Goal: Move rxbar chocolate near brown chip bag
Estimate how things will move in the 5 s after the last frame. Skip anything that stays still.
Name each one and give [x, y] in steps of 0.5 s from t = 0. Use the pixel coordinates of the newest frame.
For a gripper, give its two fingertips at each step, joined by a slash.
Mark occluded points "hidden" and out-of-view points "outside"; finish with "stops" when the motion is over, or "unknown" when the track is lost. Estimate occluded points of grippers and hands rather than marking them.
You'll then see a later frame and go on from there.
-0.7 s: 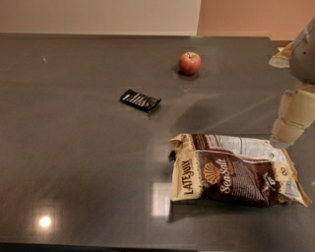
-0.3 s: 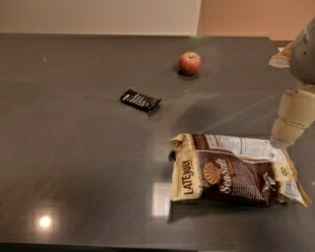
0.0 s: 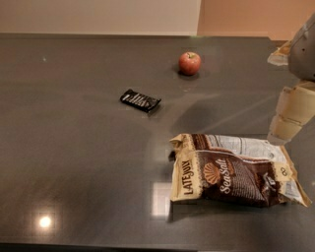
robot gripper: [276, 141]/[271, 60] [254, 125]/[252, 51] [228, 113]/[228, 46] [200, 101]/[202, 43] [179, 98]/[184, 46] [168, 102]/[172, 52] [160, 106]/[164, 58] [155, 108]/[159, 61] [151, 109]/[155, 64] [147, 112]/[151, 68] [145, 119]/[148, 76]

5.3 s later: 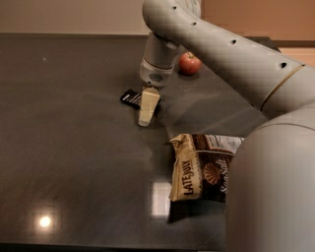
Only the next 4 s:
black rxbar chocolate bar: [141, 100] [141, 102] [140, 105] [145, 105] [162, 104] [176, 111] [190, 117] [198, 116] [207, 127]
robot gripper: [143, 124]/[147, 82] [142, 120]/[145, 89] [143, 112]/[145, 99] [149, 111]/[150, 99] [165, 110]/[165, 98] [180, 118]/[180, 105] [193, 124]/[194, 111] [200, 123]/[201, 110] [201, 125]/[204, 108]

